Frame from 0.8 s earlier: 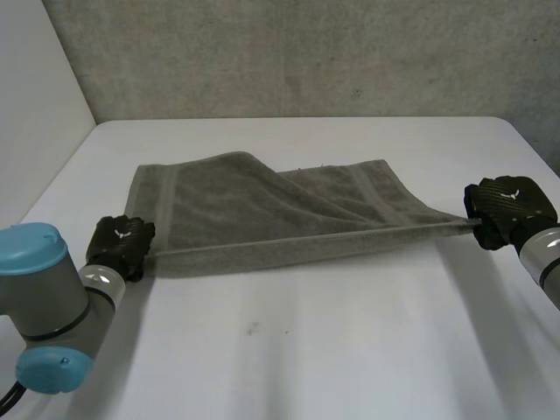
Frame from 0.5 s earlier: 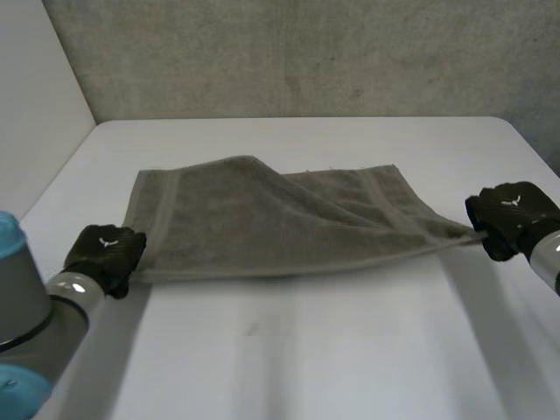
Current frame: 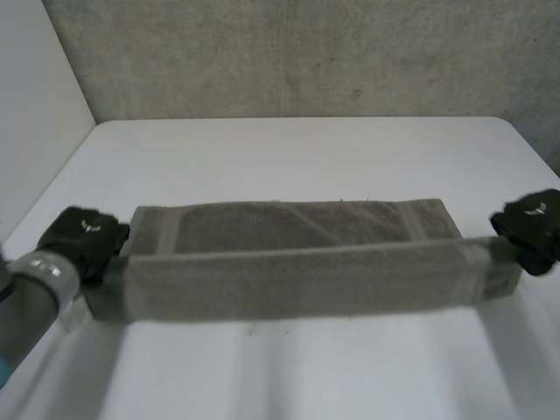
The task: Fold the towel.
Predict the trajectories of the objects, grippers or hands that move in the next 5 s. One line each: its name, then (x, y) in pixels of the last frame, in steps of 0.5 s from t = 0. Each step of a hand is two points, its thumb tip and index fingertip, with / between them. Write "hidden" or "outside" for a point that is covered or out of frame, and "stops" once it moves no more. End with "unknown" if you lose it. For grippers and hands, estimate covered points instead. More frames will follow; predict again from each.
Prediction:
gray towel: (299, 259) (291, 243) (287, 237) (290, 237) (302, 239) (317, 245) (333, 250) (318, 250) (308, 251) (298, 254) (297, 255)
left hand: (98, 278)/(120, 248) (135, 228)/(156, 181) (141, 232)/(162, 164) (136, 258)/(157, 182) (135, 266)/(156, 190) (133, 268)/(154, 191) (130, 270)/(152, 192) (136, 269)/(158, 190) (189, 267)/(209, 189) (253, 265)/(272, 188) (220, 221)/(232, 135)
right hand: (528, 265)/(506, 240) (474, 219)/(456, 170) (456, 239)/(437, 183) (474, 254)/(458, 217) (460, 250)/(446, 213) (418, 254)/(402, 199) (375, 257)/(358, 184) (371, 238)/(350, 185) (356, 251)/(336, 195) (339, 271)/(320, 206) (378, 215)/(364, 137)

